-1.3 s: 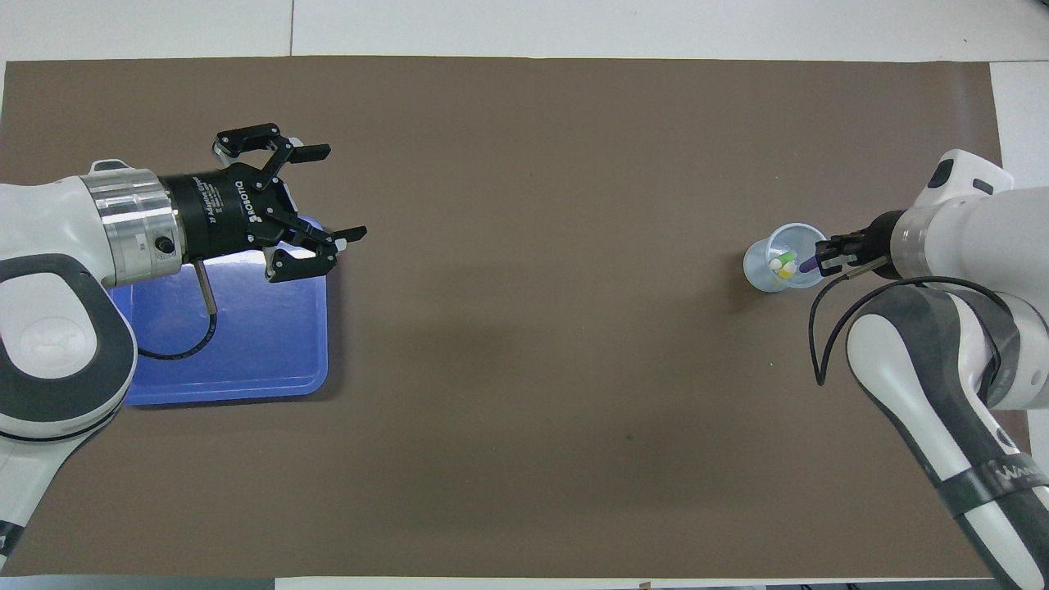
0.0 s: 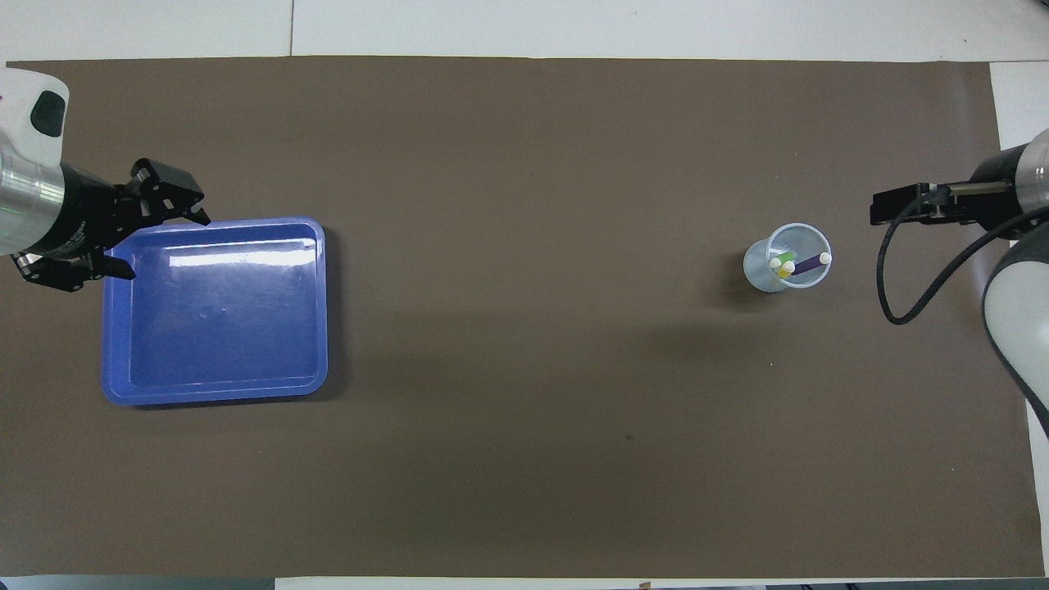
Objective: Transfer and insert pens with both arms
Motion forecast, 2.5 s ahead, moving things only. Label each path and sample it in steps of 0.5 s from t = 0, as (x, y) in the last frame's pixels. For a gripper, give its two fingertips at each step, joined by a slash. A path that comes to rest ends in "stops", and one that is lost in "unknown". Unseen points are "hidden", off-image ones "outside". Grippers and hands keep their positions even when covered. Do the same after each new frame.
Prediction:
robot's left gripper: (196, 220)/(124, 269) (126, 258)/(34, 288) (136, 258)/(45, 286) (135, 267)/(42, 282) stops
robot's right gripper: (964, 215)/(880, 215) (973, 236)/(886, 234) (979, 248)/(891, 244) (969, 250)/(882, 247) stops

